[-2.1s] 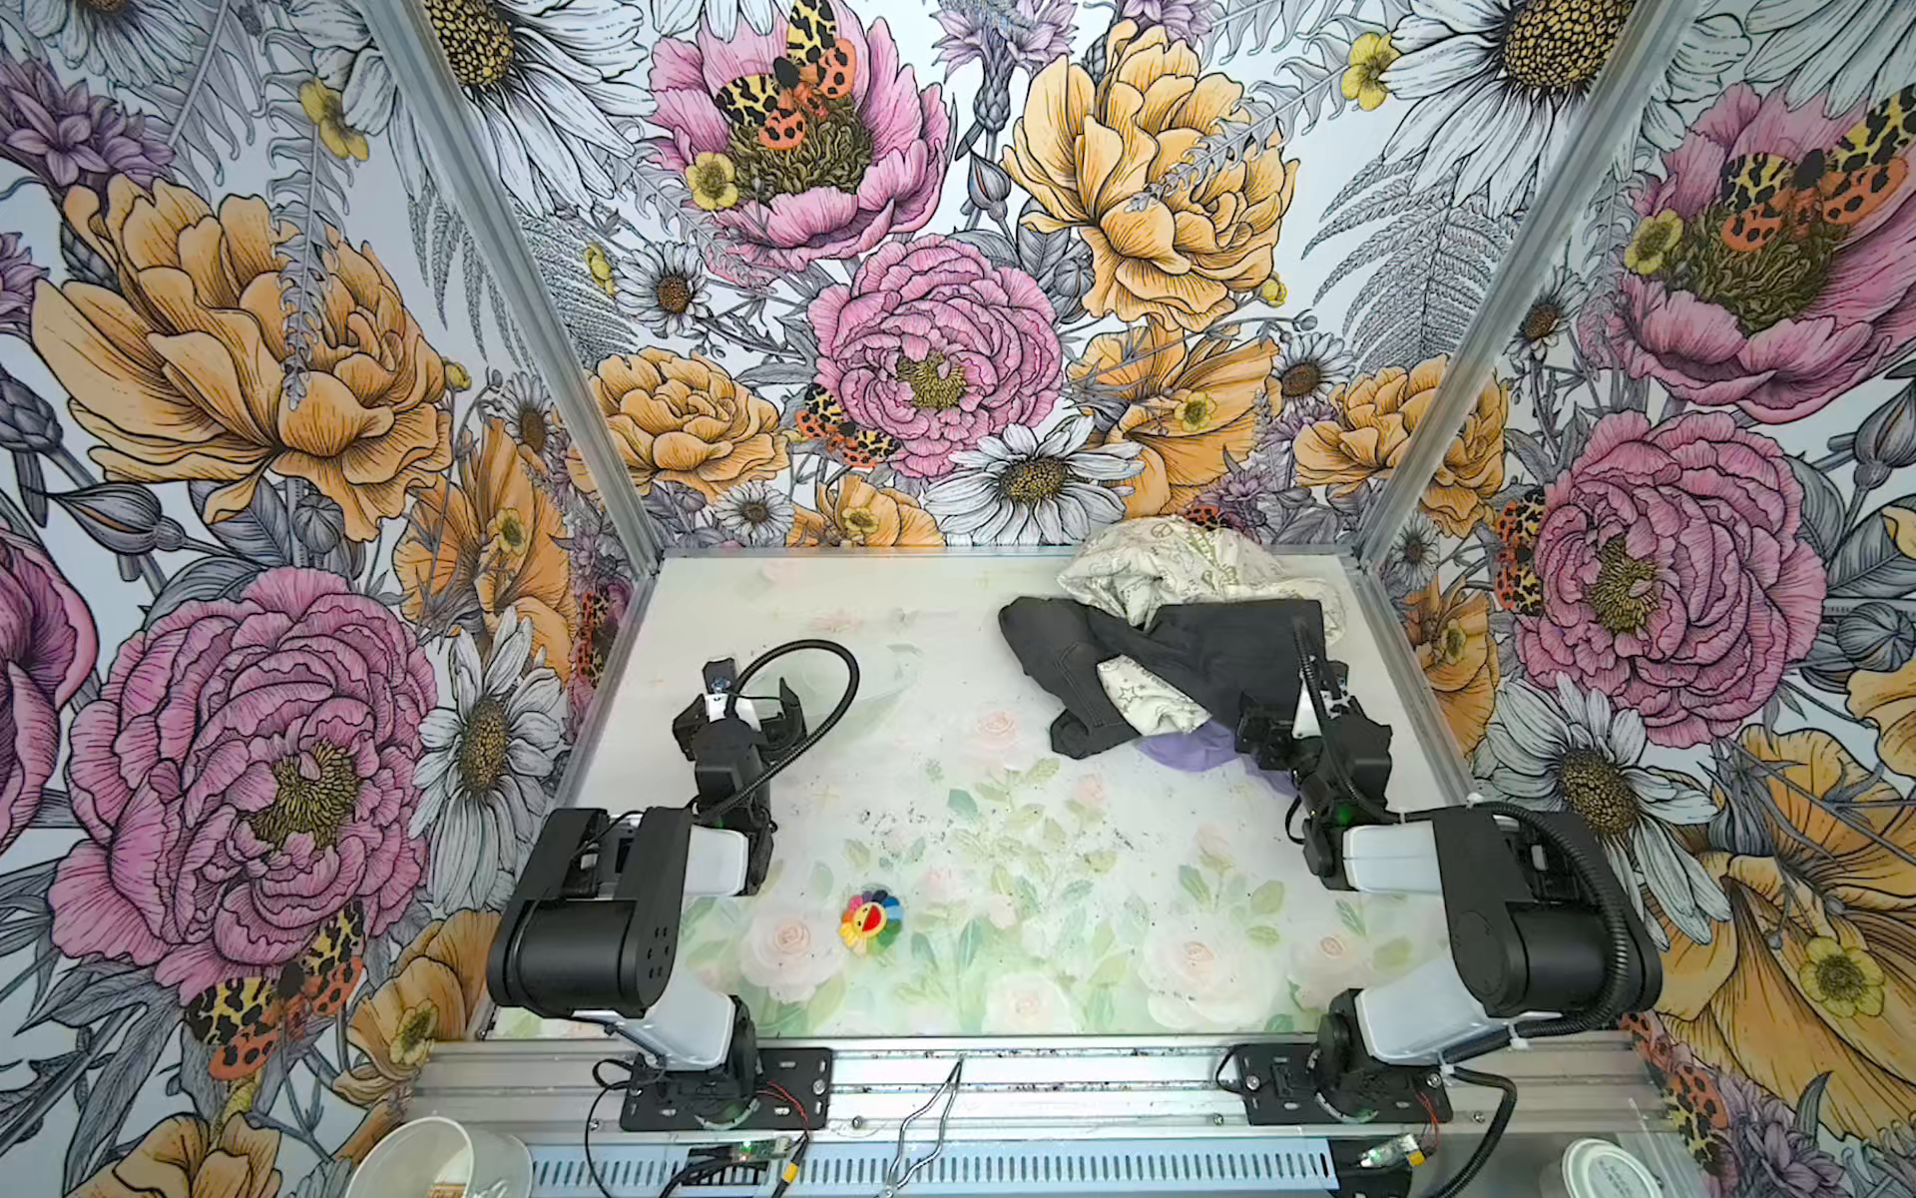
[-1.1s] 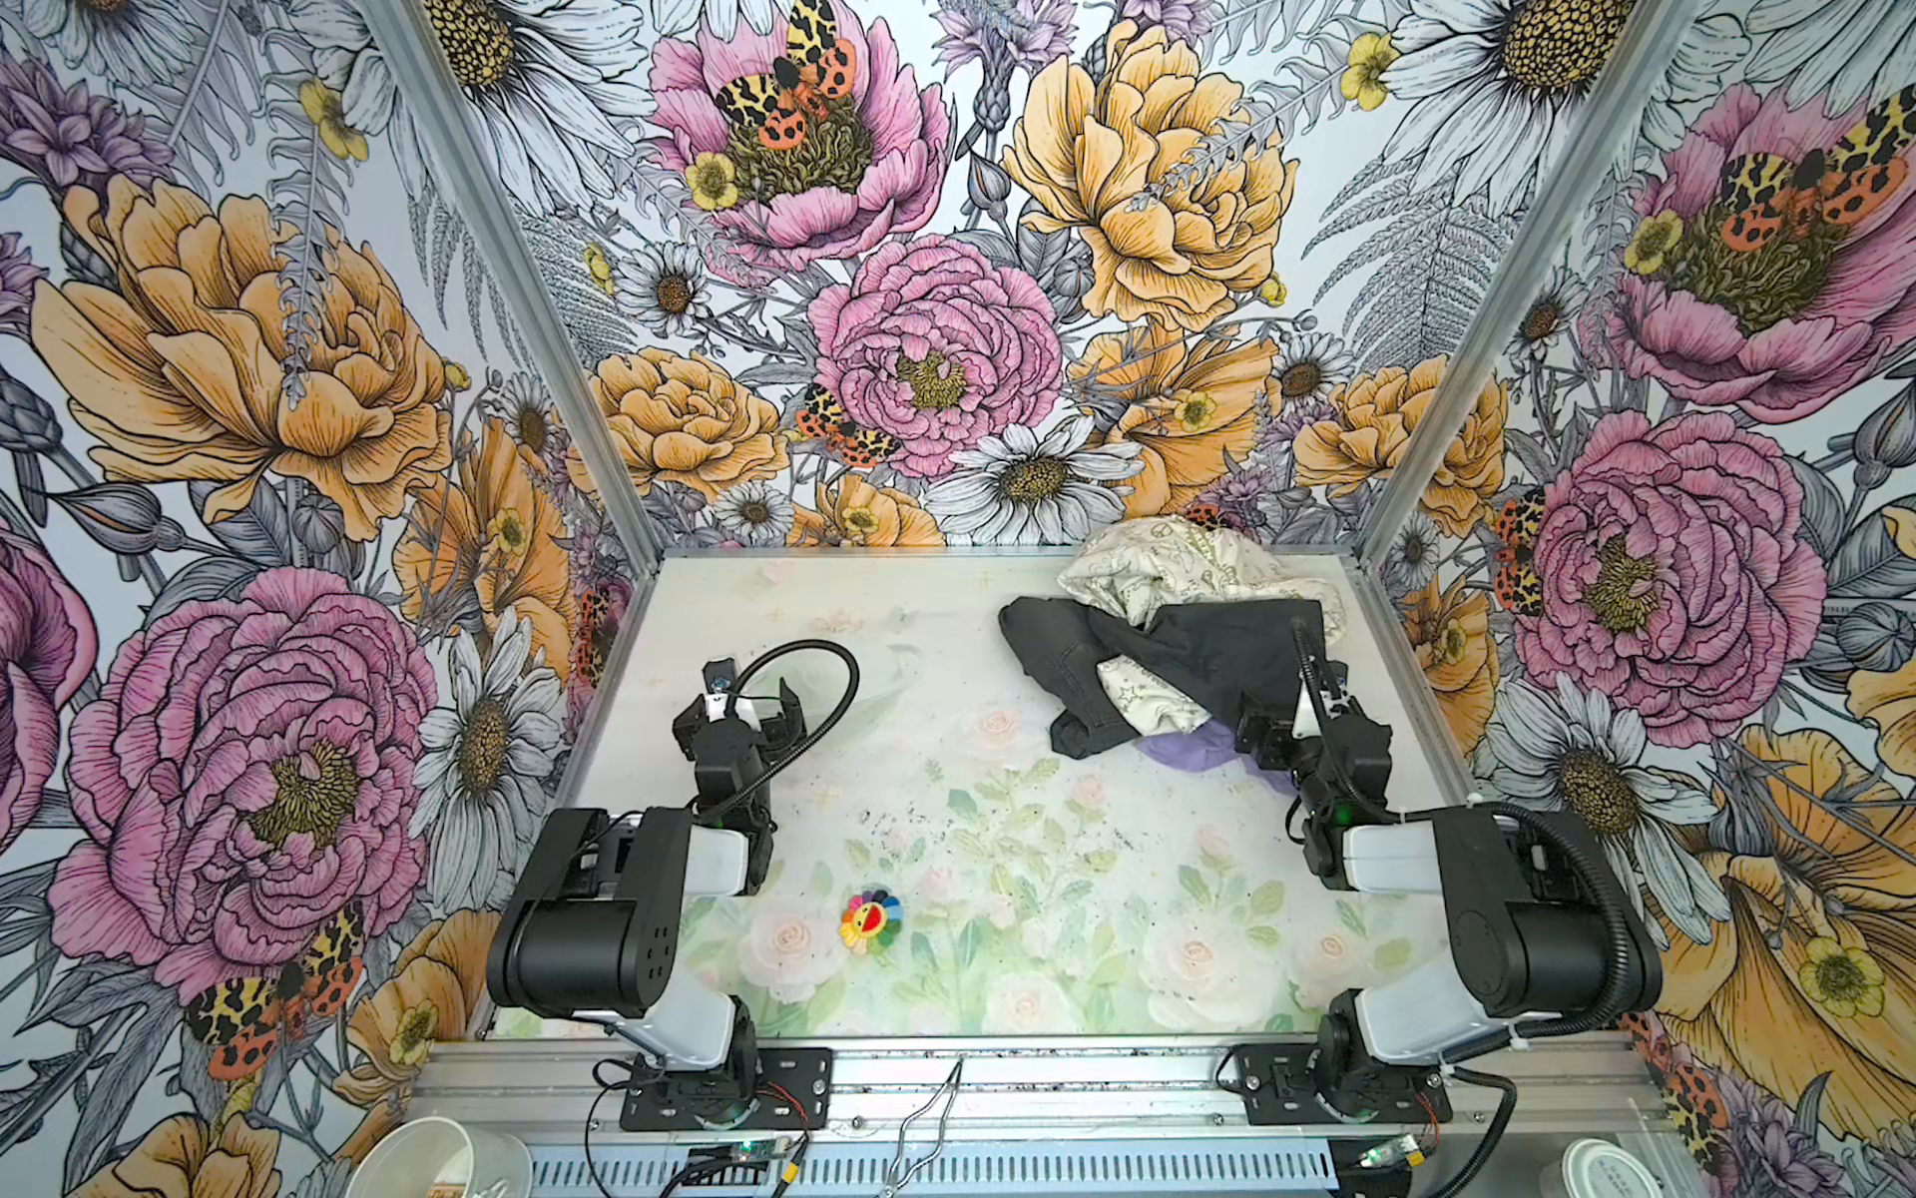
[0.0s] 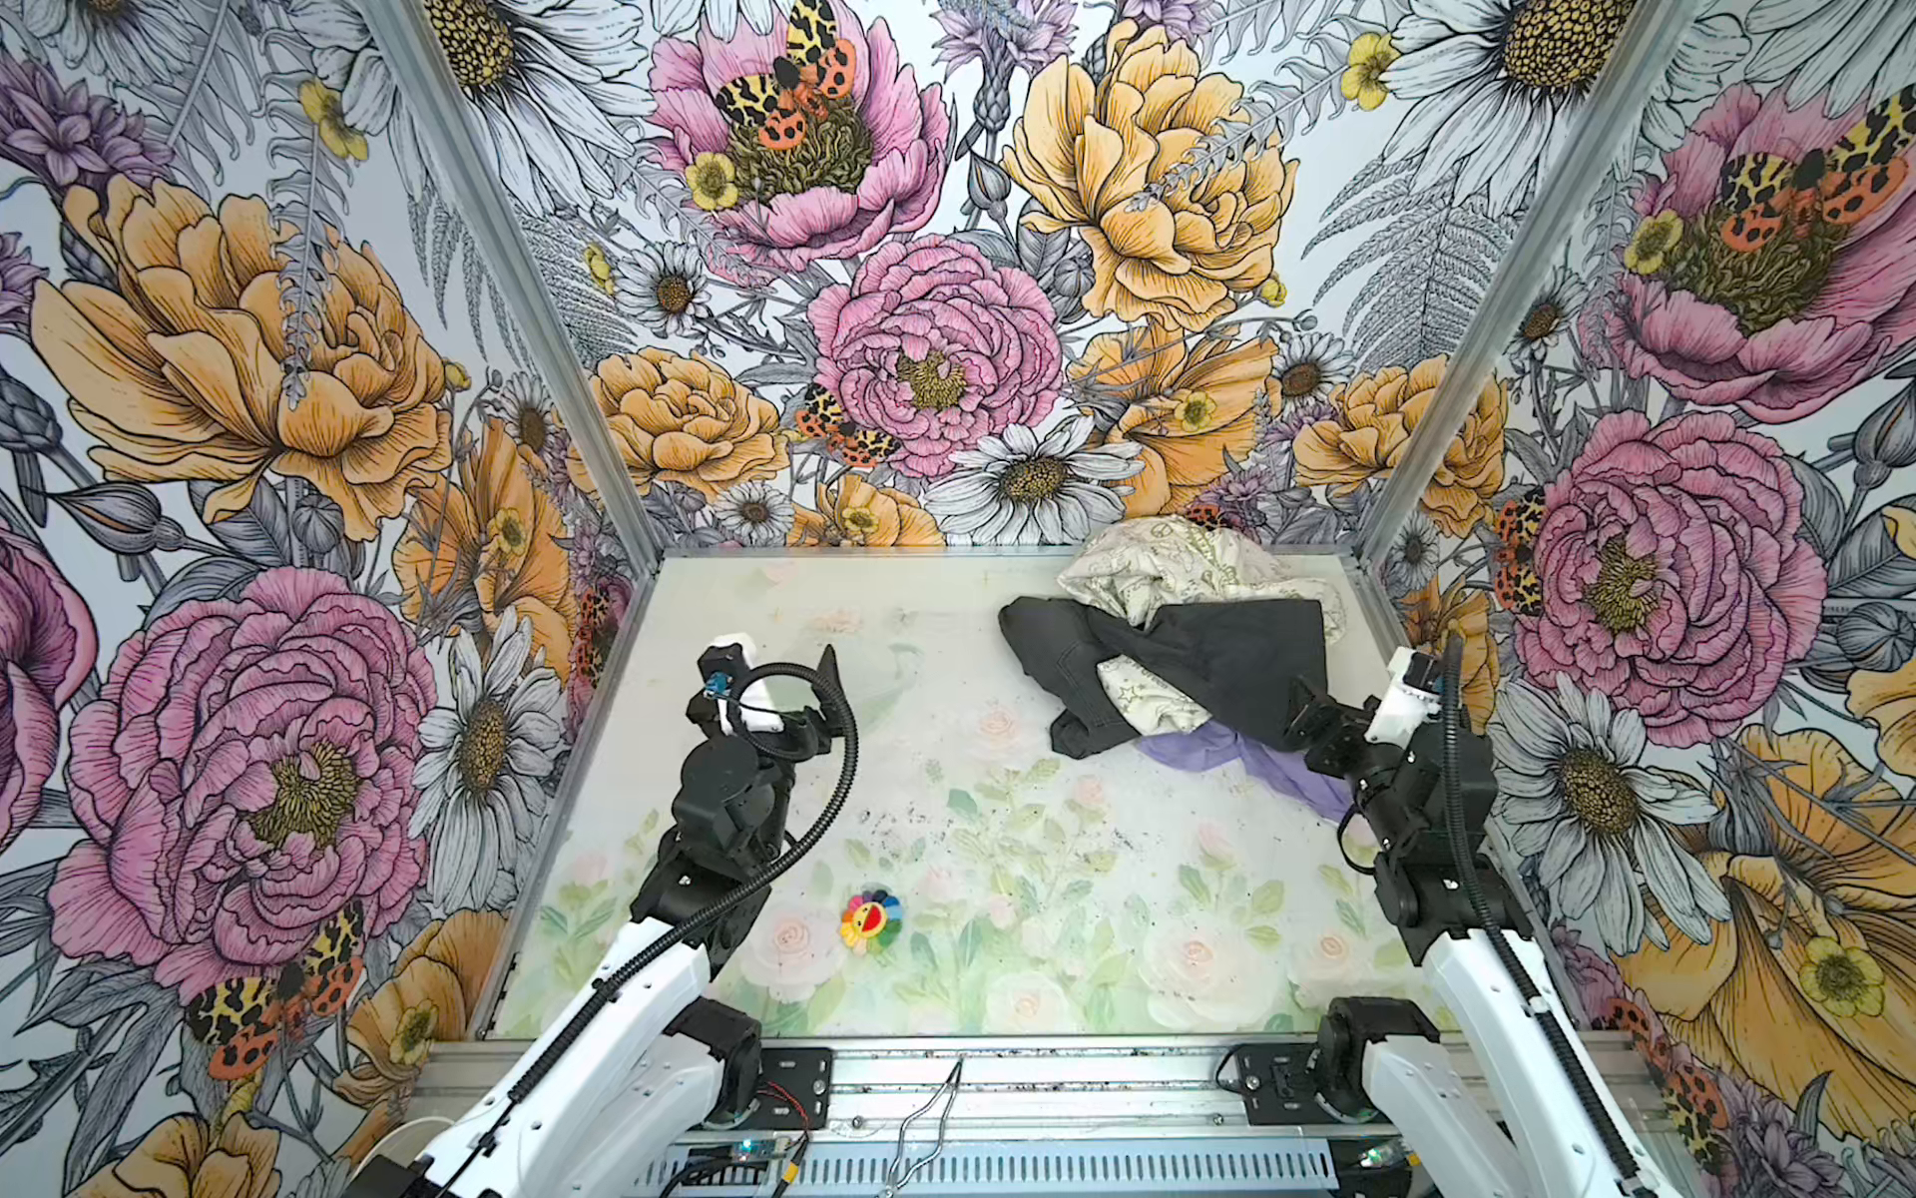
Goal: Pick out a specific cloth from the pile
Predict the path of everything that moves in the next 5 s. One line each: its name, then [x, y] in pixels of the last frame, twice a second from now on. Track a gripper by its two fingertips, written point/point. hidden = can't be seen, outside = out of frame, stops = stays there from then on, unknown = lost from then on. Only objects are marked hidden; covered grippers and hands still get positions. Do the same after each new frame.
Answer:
purple cloth: [1251, 749] [1251, 749] [1251, 749] [1251, 749] [1251, 749] [1252, 750] [1254, 744] [1259, 715] [1276, 690] [1292, 671] [1298, 651]
left gripper: [722, 653]/[829, 647] [847, 677]/[946, 701] [879, 710]/[963, 737] stops
right gripper: [1296, 683]/[1380, 692] [1275, 734]/[1350, 731] [1282, 764]/[1343, 752] [1299, 778]/[1350, 763] [1309, 776]/[1346, 762] [1313, 765]/[1329, 756] [1320, 725]/[1332, 716] [1337, 675]/[1350, 665] [1369, 615]/[1384, 599] [1404, 559]/[1418, 538] [1395, 497]/[1406, 473]

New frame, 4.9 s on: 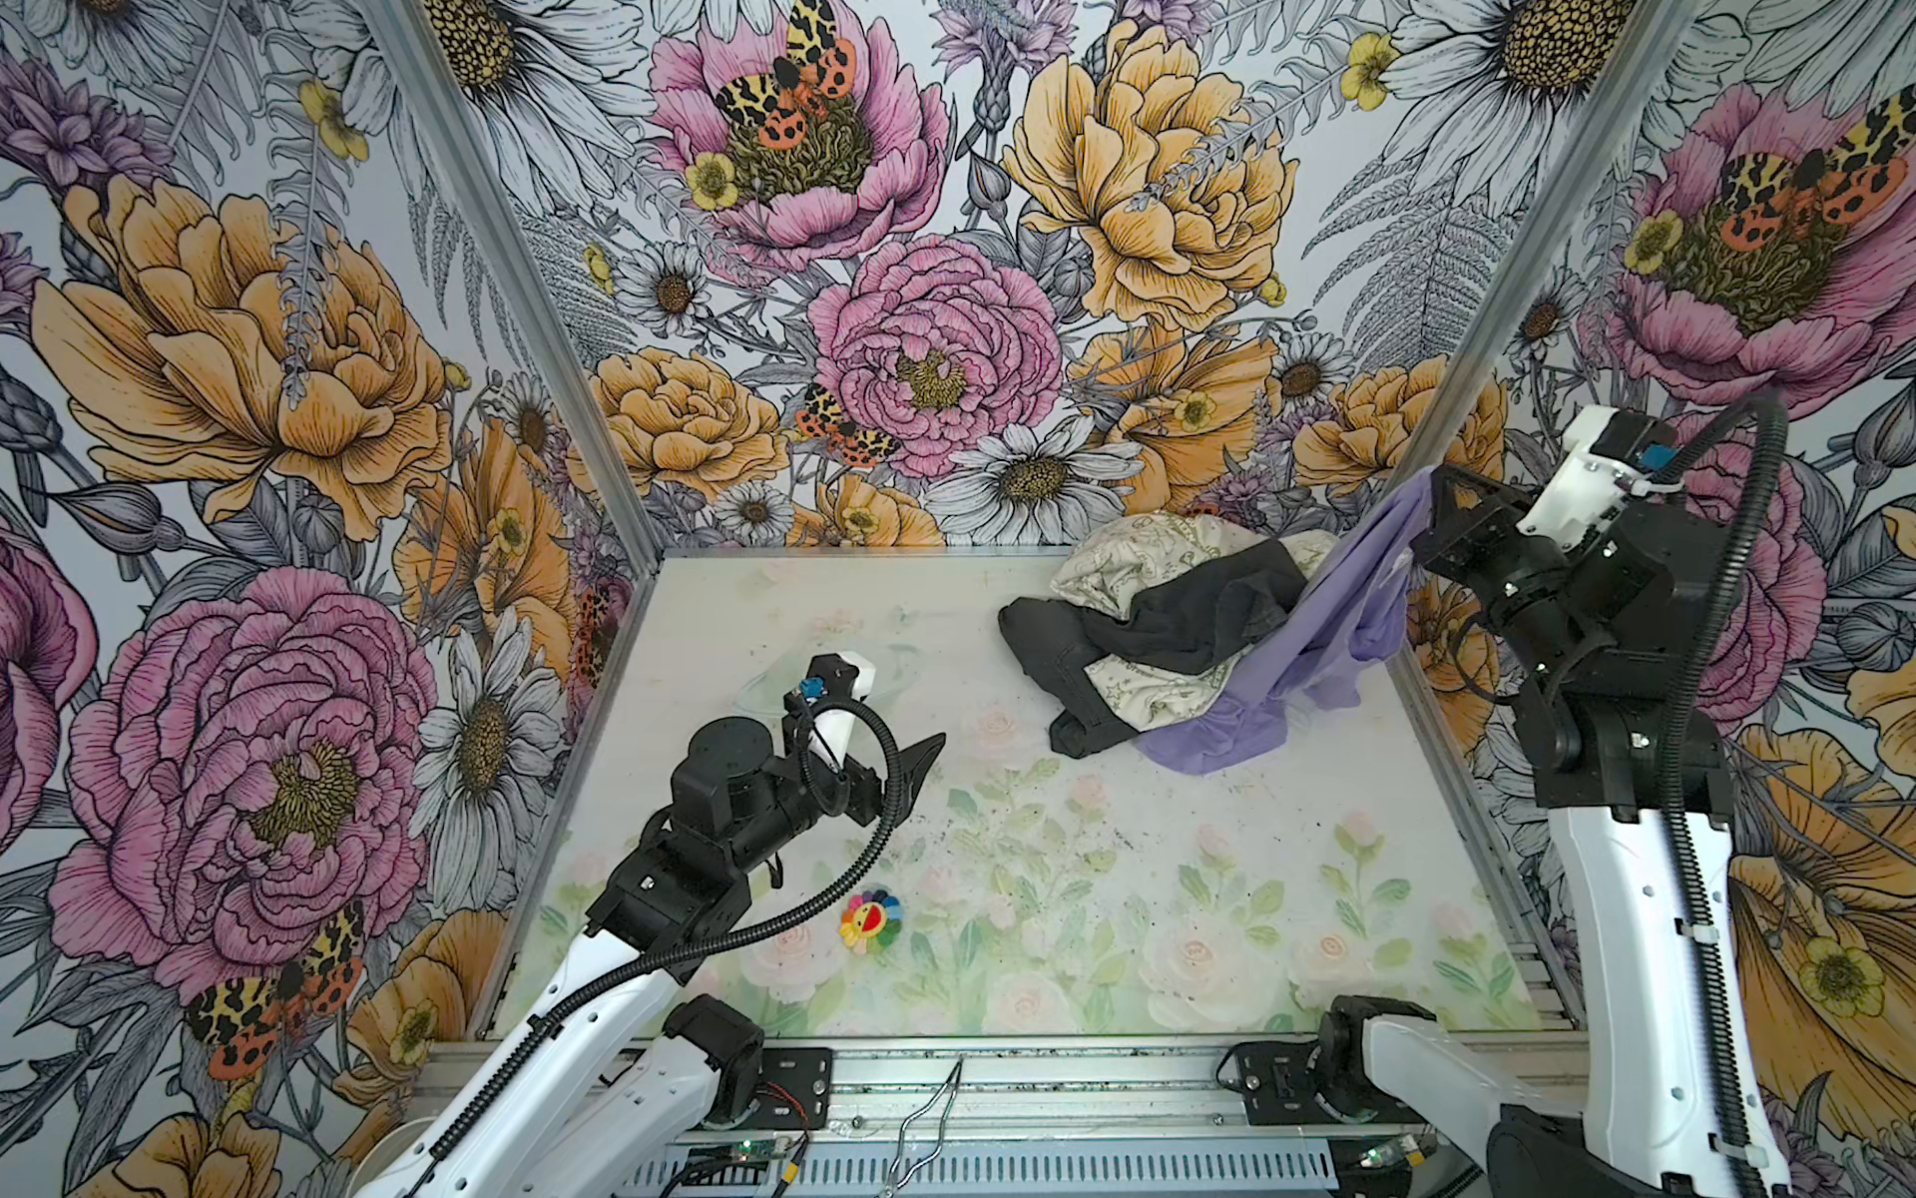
purple cloth: [1308, 647] [1257, 665] [1203, 705] [1175, 725] [1165, 724] [1169, 723] [1173, 722] [1176, 720] [1174, 713] [1072, 681] [942, 651]
left gripper: [868, 707]/[949, 734] [868, 707]/[949, 734] [868, 707]/[949, 734] [880, 712]/[959, 741] [971, 715]/[1032, 757] [1088, 701]/[1129, 745] [1145, 696]/[1170, 727] [1149, 682]/[1161, 694] [1129, 605]/[1141, 617] [1011, 563]/[1026, 572] [867, 513]/[882, 522]
right gripper: [1425, 497]/[1437, 473] [1272, 494]/[1281, 473] [1095, 651]/[1104, 633] [1079, 714]/[1107, 739] [1173, 679]/[1189, 739] [1229, 675]/[1238, 737] [1260, 677]/[1266, 740] [1271, 683]/[1276, 747] stops

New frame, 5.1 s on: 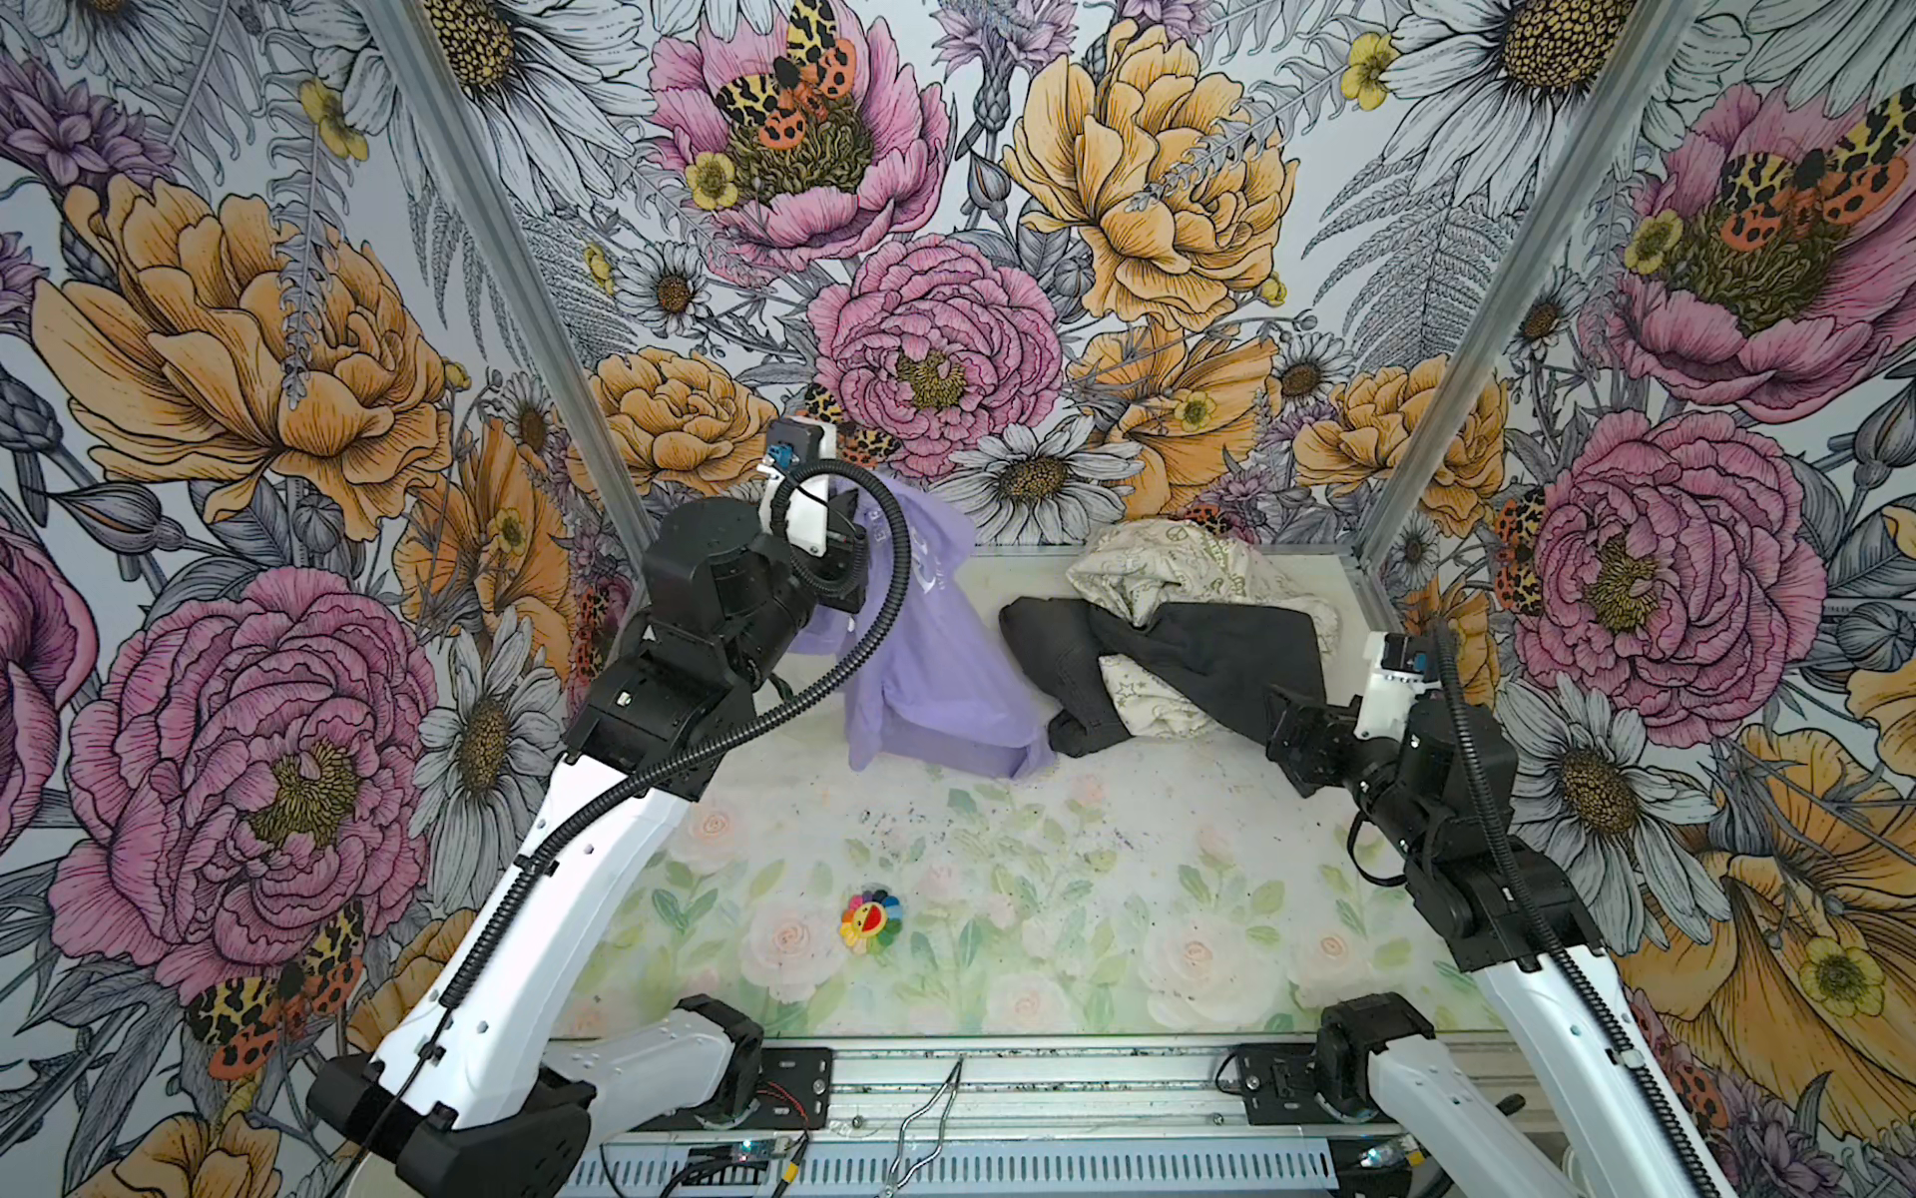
purple cloth: [925, 647] [778, 572] [787, 647] [793, 704] [796, 732] stops
left gripper: [847, 506]/[862, 515] [709, 404]/[728, 410] [748, 563]/[769, 563] [737, 689]/[757, 689] [700, 683]/[800, 700] [766, 682]/[861, 702] [785, 747]/[868, 754] [743, 698]/[842, 710] [686, 716]/[790, 692] stops
right gripper: [1272, 689]/[1272, 755] [1260, 692]/[1260, 755] [1248, 695]/[1254, 758] [1234, 701]/[1245, 764] [1228, 704]/[1243, 767] [1225, 706]/[1241, 768] [1216, 716]/[1236, 773] [1220, 720]/[1246, 769] [1232, 746]/[1308, 740] [1240, 727]/[1325, 716] [1242, 705]/[1329, 696]

